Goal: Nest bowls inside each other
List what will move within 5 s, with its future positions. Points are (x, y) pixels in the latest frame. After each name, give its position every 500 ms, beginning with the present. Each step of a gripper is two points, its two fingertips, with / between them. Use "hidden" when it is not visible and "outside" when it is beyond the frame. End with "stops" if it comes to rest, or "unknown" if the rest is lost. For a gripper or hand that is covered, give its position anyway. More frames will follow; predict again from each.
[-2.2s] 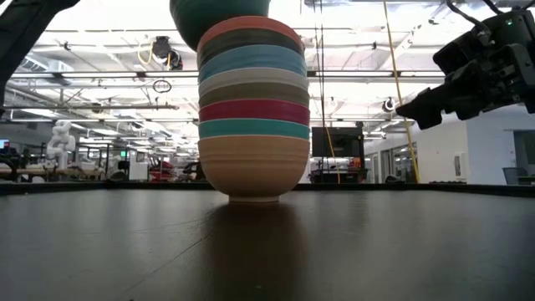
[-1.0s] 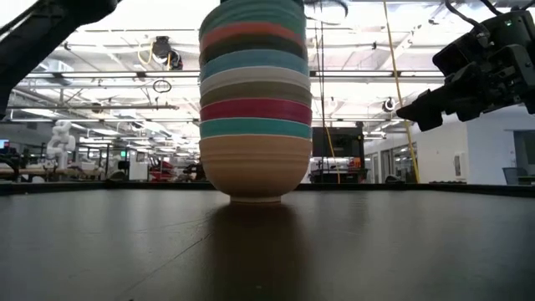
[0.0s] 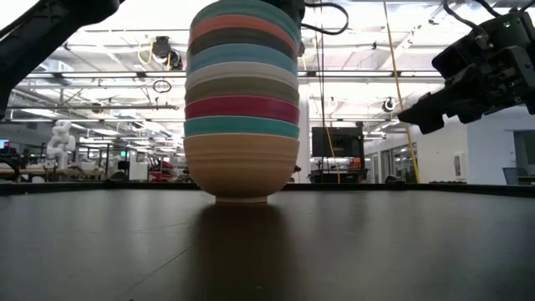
dark green bowl: (246, 43) (253, 38) (257, 41) (262, 47) (271, 62) (261, 50) (255, 49) (252, 45) stops
coral bowl: (243, 58) (251, 56) (257, 60) (262, 66) (271, 74) (262, 64) (255, 55) stops
dark gray bowl: (242, 69) (250, 66) (256, 71) (262, 76) (271, 83) (262, 73) (254, 64) stops
light blue bowl: (242, 84) (250, 82) (256, 85) (262, 89) (272, 94) (262, 87) (254, 80) stops
white bowl: (242, 101) (250, 100) (256, 102) (262, 106) (272, 110) (263, 104) (252, 96) stops
olive bowl: (242, 115) (250, 114) (257, 116) (263, 120) (272, 122) (263, 117) (252, 109) stops
crimson bowl: (242, 133) (250, 132) (257, 134) (263, 135) (272, 138) (264, 134) (251, 126) stops
turquoise bowl: (242, 152) (249, 151) (256, 152) (263, 154) (272, 155) (264, 151) (251, 145) stops
peach bowl: (242, 168) (249, 167) (256, 168) (263, 169) (271, 170) (263, 168) (250, 166) stops
left gripper: (267, 51)/(270, 55) (273, 43)/(276, 48) (276, 45)/(279, 49) (278, 49)/(281, 54) (283, 62)/(286, 66) (273, 59)/(276, 63) (270, 57)/(274, 61) (264, 49)/(281, 56) (255, 36)/(284, 45) (249, 26)/(282, 35) outside
right gripper: (423, 133)/(397, 116) (423, 134)/(398, 118) (423, 134)/(398, 118) (424, 135)/(398, 119) (423, 134)/(397, 116) (422, 132)/(396, 113) (422, 132)/(398, 112) (422, 132)/(398, 112) (421, 130)/(397, 109) (420, 127)/(395, 103) (418, 124)/(393, 97)

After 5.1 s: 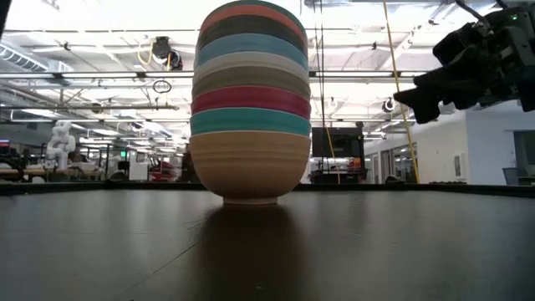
left gripper: outside outside outside outside (163, 47)/(179, 26) (134, 78)/(144, 59) (126, 91)/(128, 65) (109, 104)/(113, 76) (112, 107)/(113, 78) (131, 109)/(120, 85) (140, 111)/(125, 92)
right gripper: (418, 123)/(393, 96) (418, 120)/(393, 92) (417, 118)/(393, 87) (418, 116)/(394, 85) (417, 115)/(390, 89) (418, 116)/(385, 99) (422, 116)/(390, 101) (426, 115)/(399, 93) (424, 111)/(404, 84) (425, 109)/(390, 88) (419, 119)/(386, 100)

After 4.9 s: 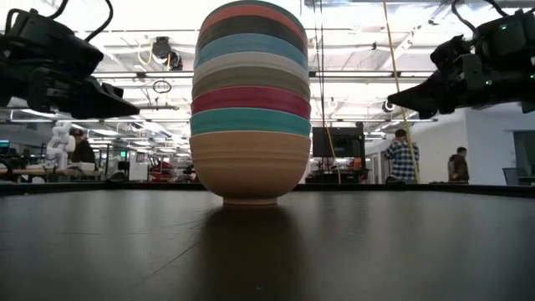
left gripper: (140, 111)/(124, 91) (138, 112)/(129, 93) (127, 116)/(132, 91) (128, 111)/(133, 84) (128, 106)/(132, 77) (127, 98)/(128, 68) (117, 78)/(114, 46) (107, 58)/(99, 25) (100, 47)/(90, 12) (105, 66)/(100, 31) (105, 84)/(111, 52)
right gripper: (420, 117)/(387, 99) (416, 124)/(385, 104) (409, 121)/(391, 96) (407, 103)/(395, 73) (421, 84)/(424, 47) (431, 70)/(447, 26) (431, 72)/(446, 26) (431, 74)/(445, 26) (431, 76)/(444, 26) (431, 79)/(438, 26) (431, 92)/(426, 45)

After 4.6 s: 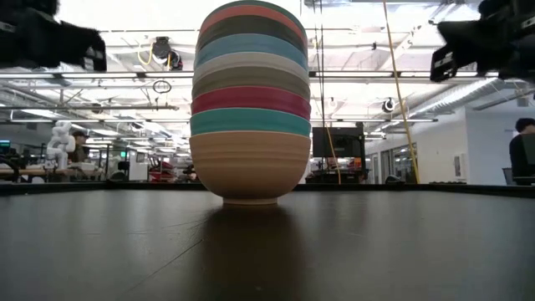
left gripper: (106, 70)/(102, 35) (104, 88)/(113, 56) stops
right gripper: (431, 79)/(437, 26) (431, 95)/(423, 49) stops

